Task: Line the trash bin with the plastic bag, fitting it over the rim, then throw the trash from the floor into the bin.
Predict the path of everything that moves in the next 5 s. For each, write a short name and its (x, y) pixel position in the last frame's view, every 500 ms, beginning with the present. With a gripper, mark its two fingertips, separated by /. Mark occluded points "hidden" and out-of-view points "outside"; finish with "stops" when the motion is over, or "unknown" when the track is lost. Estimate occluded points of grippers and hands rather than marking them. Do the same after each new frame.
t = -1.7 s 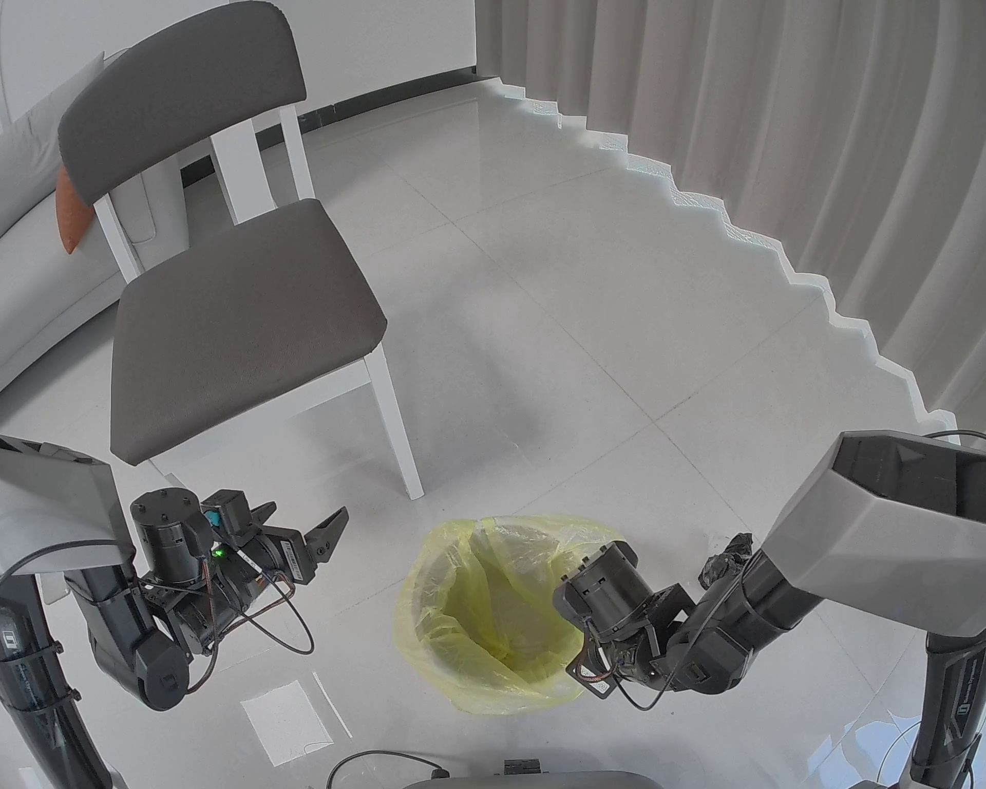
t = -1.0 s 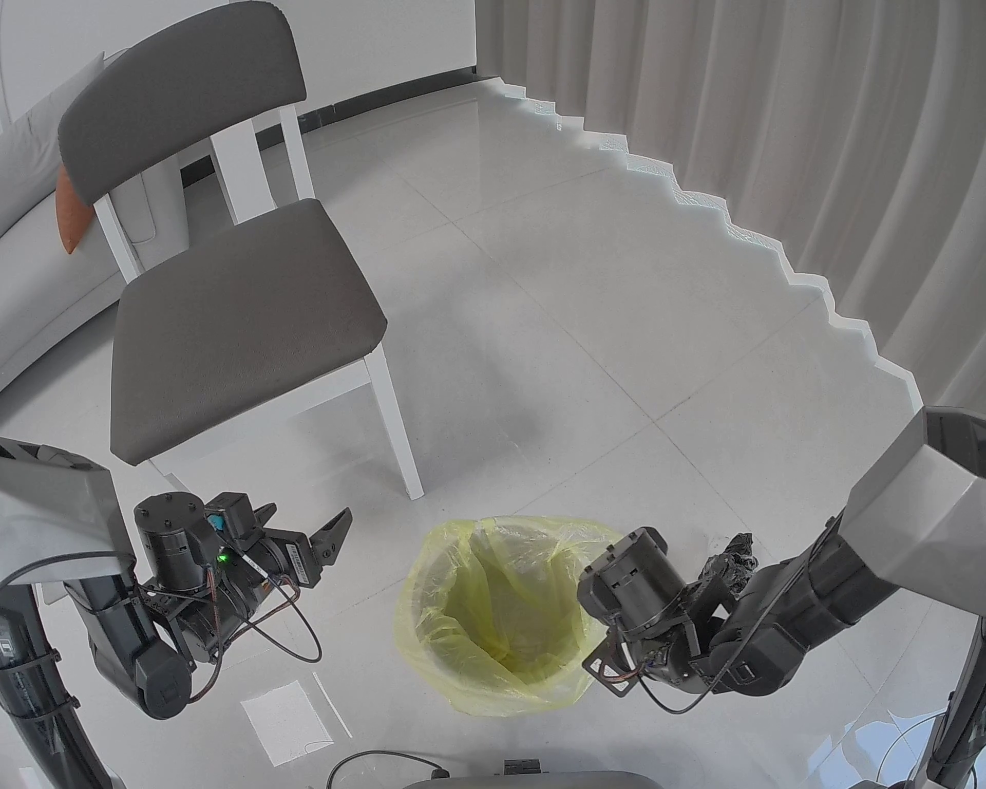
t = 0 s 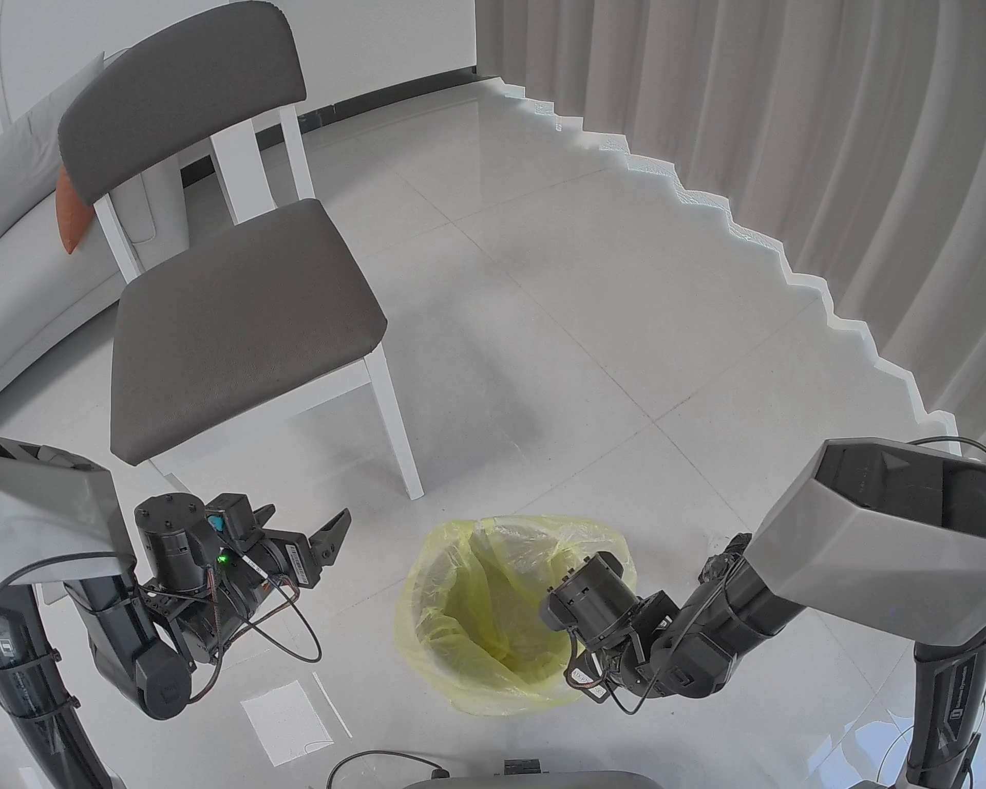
robot's left gripper: (276, 511)/(348, 519) (271, 506)/(343, 512) (268, 500)/(341, 506) (265, 502)/(339, 508) (266, 505)/(340, 510) (275, 511)/(349, 518) (307, 520)/(383, 532) (335, 519)/(412, 534) (335, 526)/(410, 543) (334, 523)/(411, 540) (326, 519)/(403, 535)
robot's right gripper: (581, 661)/(621, 620) (604, 644)/(607, 641) (641, 647)/(643, 644) (641, 639)/(644, 635) (650, 649)/(653, 645) (621, 648)/(624, 645) (629, 699)/(667, 644) (622, 659)/(679, 596) (627, 668)/(682, 608) (637, 680)/(693, 619) (656, 632)/(716, 569)

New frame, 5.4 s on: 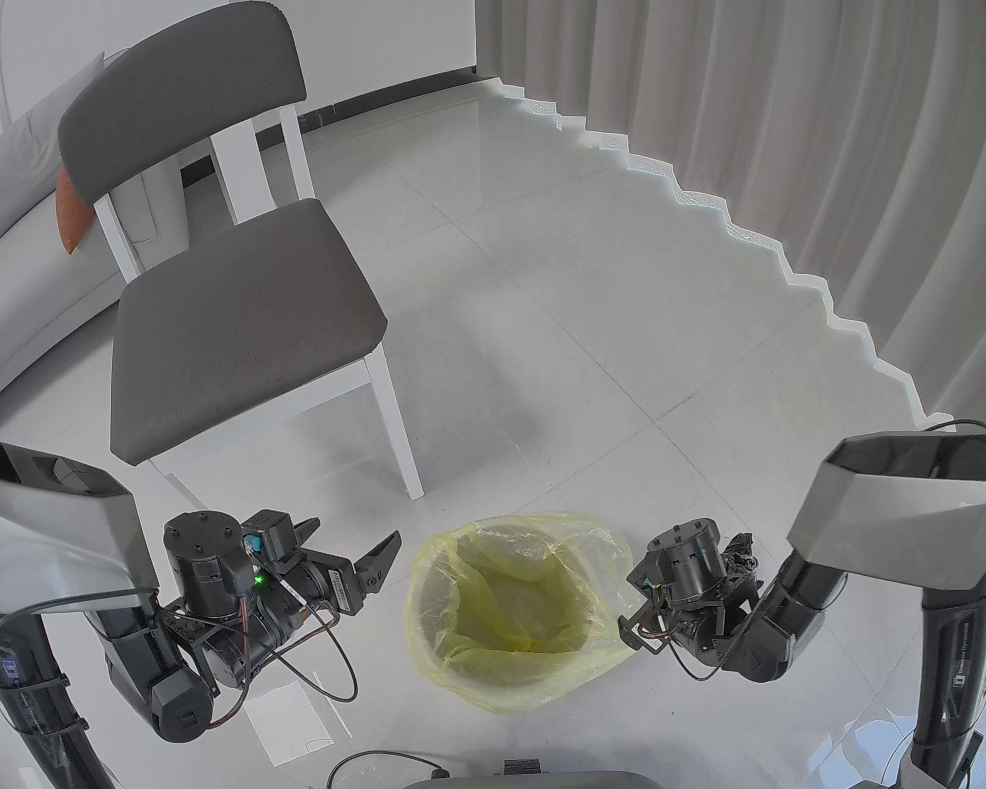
robot's left gripper: (320, 525)/(397, 542) (312, 527)/(388, 542) (346, 543)/(424, 566) (447, 580)/(519, 616) (478, 610)/(543, 647) (494, 623)/(554, 666) (487, 644)/(544, 693) (500, 630)/(565, 673) (480, 621)/(544, 657) (477, 641)/(542, 682) (437, 563)/(508, 594)
robot's right gripper: (624, 615)/(678, 559) (616, 629)/(661, 574) (654, 607)/(707, 553) (709, 537)/(775, 502) (727, 511)/(792, 489) (754, 492)/(817, 474) (756, 493)/(819, 474) (761, 492)/(823, 473) (760, 495)/(822, 476) stops

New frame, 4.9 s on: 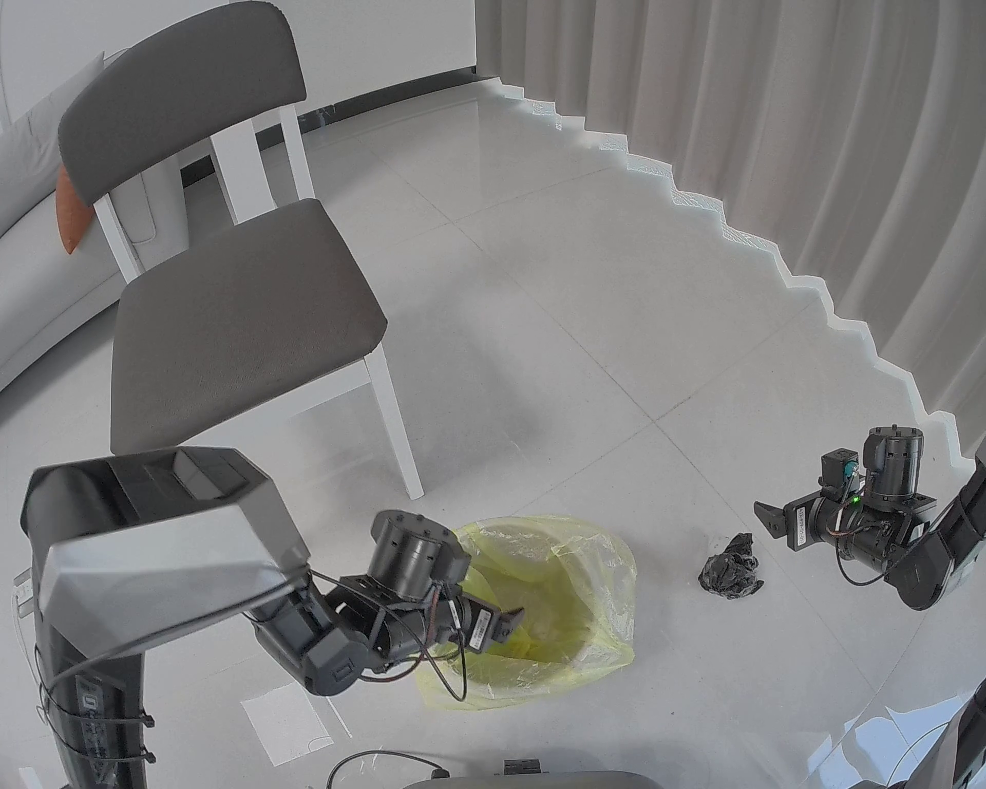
robot's left gripper: (450, 582)/(520, 616) (383, 532)/(452, 555) (363, 530)/(430, 550) (357, 538)/(422, 557) (364, 548)/(427, 567) (350, 531)/(416, 549) (341, 510)/(413, 530) (331, 504)/(406, 525) stops
robot's right gripper: (758, 503)/(819, 481) (759, 503)/(820, 481) (756, 507)/(817, 485) (755, 510)/(816, 487) (755, 512)/(816, 488) (736, 524)/(797, 500) (639, 546)/(698, 514) (610, 585)/(662, 550) (615, 584)/(664, 550) (698, 549)/(746, 520) (713, 553)/(759, 526)

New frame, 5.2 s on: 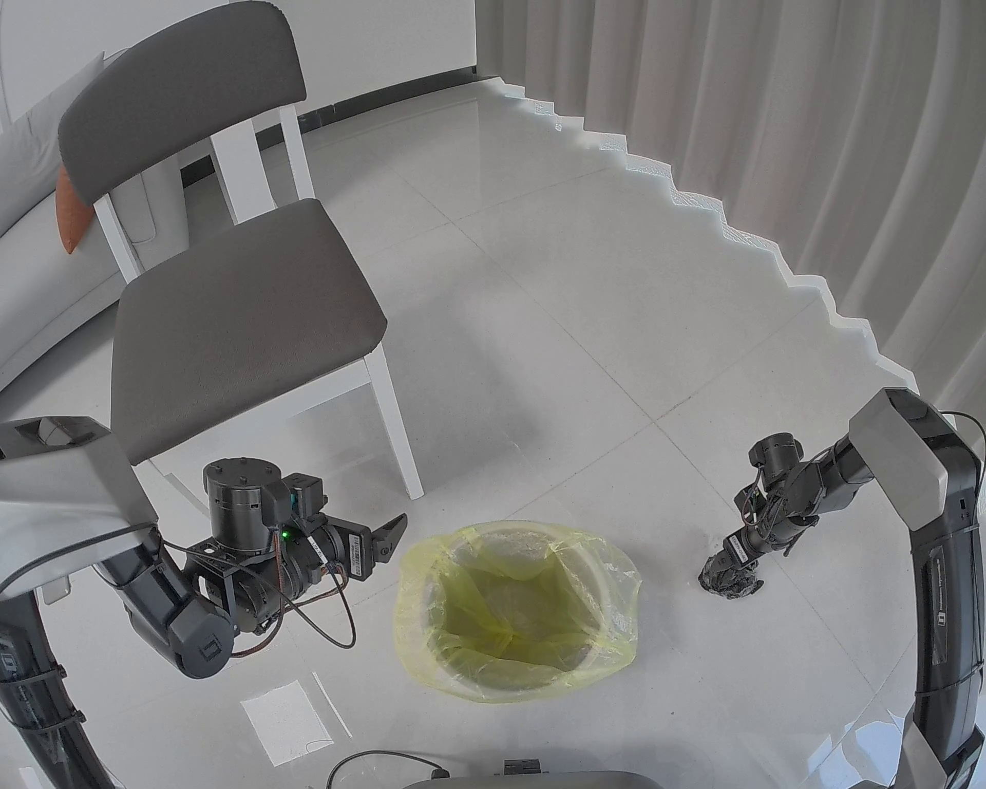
crumpled black trash: (730, 569) (731, 568) (739, 542) (681, 502) (589, 534) (520, 602) (519, 615) (543, 588) (525, 599) (521, 611) (518, 623)
robot's left gripper: (329, 503)/(404, 524) (329, 502)/(404, 523) (331, 497)/(406, 518) (326, 487)/(404, 508) (329, 478)/(409, 498) (316, 467)/(395, 485) (315, 471)/(393, 489) (319, 476)/(397, 495) (318, 478)/(396, 497) (321, 479)/(398, 498) (315, 486)/(392, 504)
robot's right gripper: (718, 565)/(764, 538) (744, 554)/(748, 552) (758, 534)/(760, 533) (731, 456)/(733, 453) (597, 484)/(601, 481) (541, 583)/(544, 580) (535, 598)/(538, 595) (563, 558)/(566, 556) (530, 583)/(533, 580) (518, 610)/(520, 607) (511, 611)/(513, 608)

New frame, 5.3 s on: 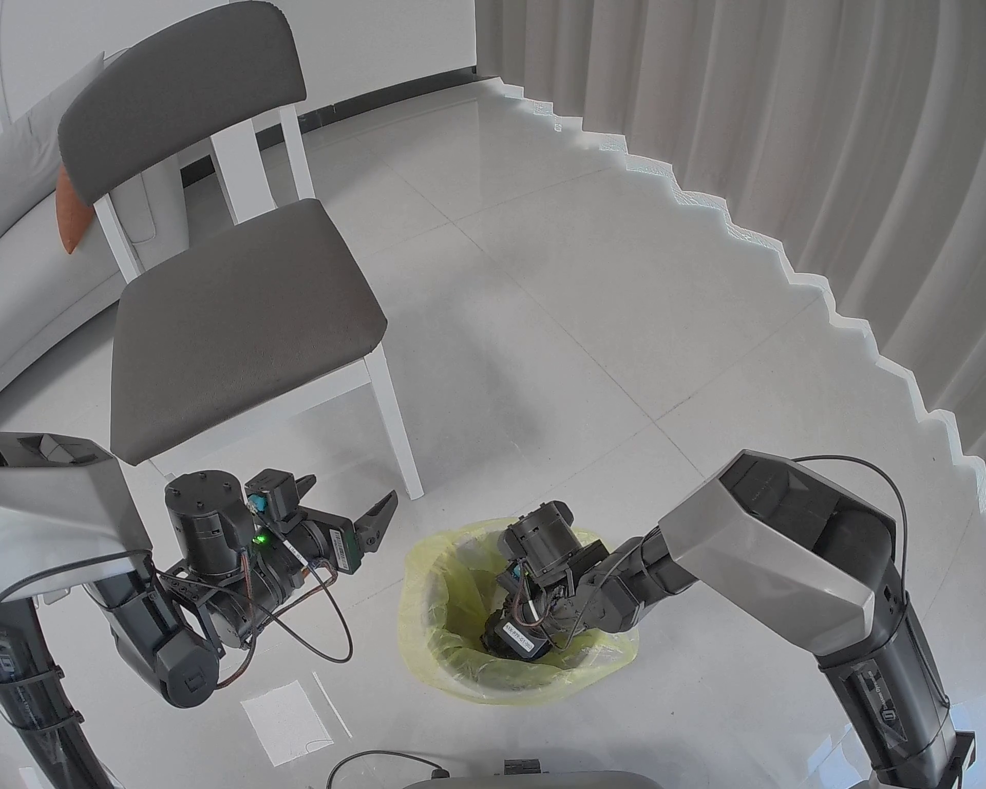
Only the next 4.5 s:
robot's left gripper: (317, 483)/(394, 501) (319, 489)/(396, 508) (314, 493)/(392, 512) (234, 463)/(316, 480) (83, 504)/(155, 526) outside/(36, 625) outside/(49, 676) (30, 634)/(91, 666) (57, 662)/(128, 700) (48, 661)/(118, 696)
robot's right gripper: (514, 617)/(518, 613) (490, 628)/(540, 578) (506, 574)/(567, 520) (649, 422)/(725, 385) (865, 374)/(926, 367) outside (972, 621)/outside (950, 641)/outside (948, 643)/outside (932, 659)/(983, 627)

